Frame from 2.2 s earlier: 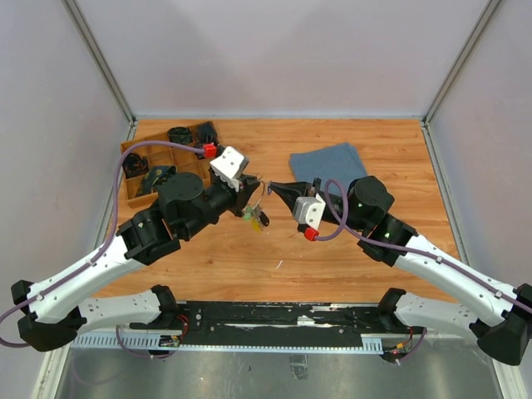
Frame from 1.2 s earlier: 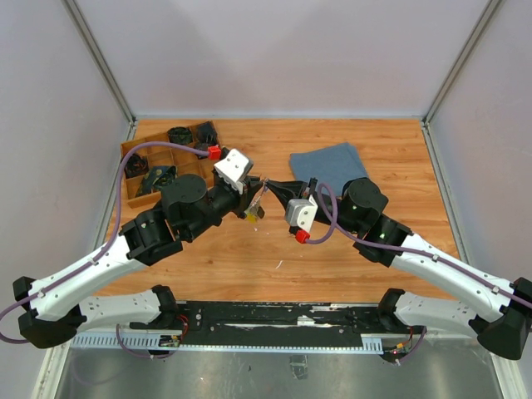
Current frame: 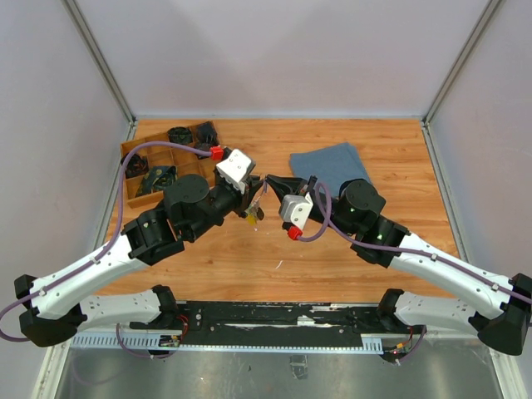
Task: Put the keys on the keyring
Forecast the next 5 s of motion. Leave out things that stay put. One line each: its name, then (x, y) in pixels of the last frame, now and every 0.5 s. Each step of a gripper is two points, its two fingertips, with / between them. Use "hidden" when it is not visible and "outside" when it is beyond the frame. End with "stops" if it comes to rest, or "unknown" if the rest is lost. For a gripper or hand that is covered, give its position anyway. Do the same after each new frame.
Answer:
keyring with bunch of keys: (254, 207) (260, 208) (258, 207) (260, 208) (261, 210) (262, 211) (263, 211) (263, 211) (261, 214) stops
blue key: (265, 186) (268, 184) (271, 179) (274, 179) (275, 182) (277, 184) (277, 184) (276, 184) (273, 187) stops
robot's right gripper: (266, 176)/(267, 175) (268, 172)/(268, 171) (272, 163)/(273, 162) (273, 163)/(273, 162) (274, 166)/(275, 165) (273, 168)/(274, 167) (277, 169)/(277, 168) (281, 171)/(282, 170) (287, 167)/(288, 166) (278, 190)/(283, 178) (273, 194)/(276, 185)

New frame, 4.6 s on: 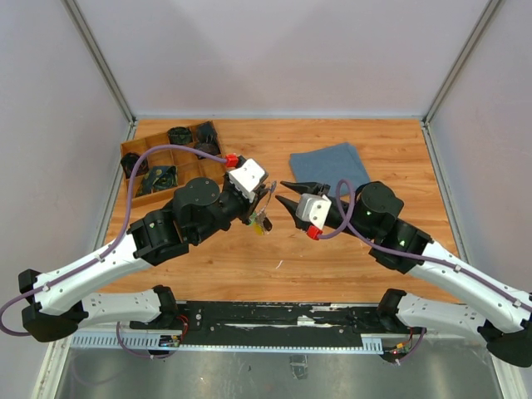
robot's right gripper: (276, 194)/(280, 182) (273, 191)/(275, 184) (275, 185)/(275, 184) (276, 184)/(276, 183) (279, 186)/(279, 185) (276, 190)/(276, 189) (273, 186)/(273, 185) (273, 188)/(274, 186) (272, 187)/(273, 185) stops

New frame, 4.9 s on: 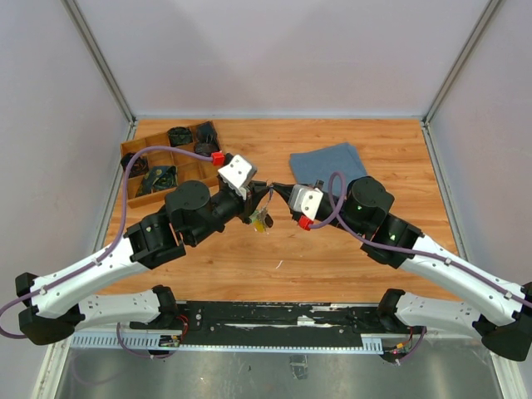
keyring with bunch of keys: (262, 214) (263, 214) (264, 213) (265, 213) (264, 212) (264, 214) (265, 217) (267, 222) (268, 229) (268, 231) (266, 232)
blue key: (271, 192) (272, 191) (273, 191) (274, 190) (273, 190) (275, 189) (279, 189) (279, 196) (278, 201) (277, 207) (275, 208)
robot's left gripper: (269, 187)/(270, 188) (270, 185)/(271, 186) (270, 184)/(272, 185) (271, 184)/(272, 185) (270, 185)/(272, 186) (272, 187)/(273, 188) (274, 192)/(275, 193) (276, 197)/(277, 198) (275, 201)/(276, 203) (276, 206)/(278, 207) (273, 206)/(274, 207)
robot's right gripper: (272, 184)/(273, 183) (273, 181)/(274, 180) (274, 180)/(274, 179) (274, 182)/(274, 181) (274, 182)/(274, 181) (277, 176)/(278, 175) (279, 178)/(281, 175) (283, 176)/(287, 169) (290, 175)/(301, 158) (299, 186)/(319, 166) (291, 190)/(301, 190)

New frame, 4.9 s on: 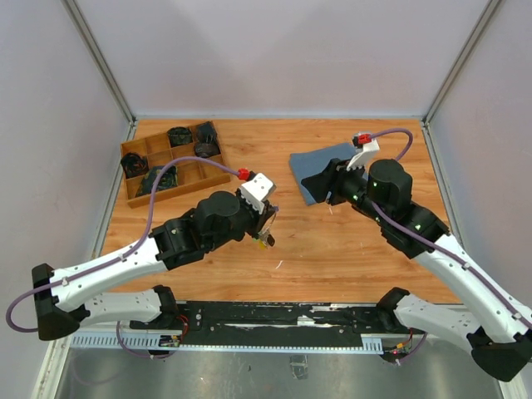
keyring with bunch of keys: (266, 233) (267, 231) (268, 230) (270, 227) (272, 224) (273, 221) (274, 222) (273, 223) (264, 220) (276, 226) (263, 221)
blue key: (275, 209) (276, 206) (276, 205) (275, 205) (274, 204) (273, 204) (274, 205) (272, 211) (261, 218) (271, 224) (268, 224)
robot's left gripper: (273, 208)/(275, 209) (273, 205)/(275, 206) (273, 204)/(275, 205) (269, 199)/(278, 207) (266, 201)/(277, 210) (270, 206)/(272, 207) (267, 206)/(273, 211) (270, 211)/(270, 211) (262, 211)/(262, 211) (272, 212)/(272, 212) (262, 207)/(262, 207)
robot's right gripper: (302, 181)/(314, 178) (277, 193)/(283, 194) (274, 197)/(276, 198) (273, 198)/(273, 198) (277, 193)/(277, 193) (277, 192)/(278, 193) (278, 193)/(279, 193) (280, 191)/(286, 191) (312, 185)/(333, 182) (317, 185)/(344, 181) (314, 193)/(345, 188)

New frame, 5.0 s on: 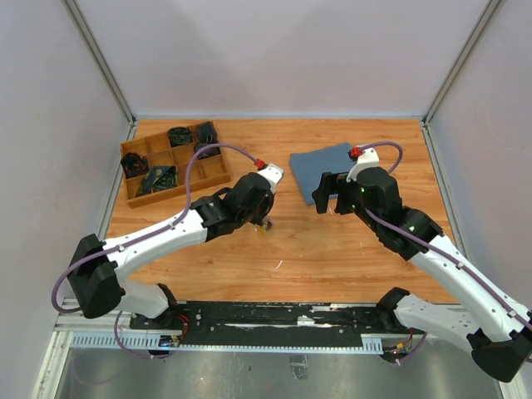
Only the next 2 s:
keyring with bunch of keys: (263, 221) (252, 224) (261, 234) stops
blue key: (269, 224) (259, 215) hidden (260, 209) (260, 209)
robot's left gripper: (262, 207)/(263, 207) (254, 208)/(254, 209) (270, 213)/(280, 219) (226, 171)/(254, 178) (182, 182)/(213, 181)
robot's right gripper: (314, 193)/(346, 188) (313, 201)/(344, 194) (319, 199)/(350, 191) (345, 193)/(380, 181) (378, 197)/(417, 192)

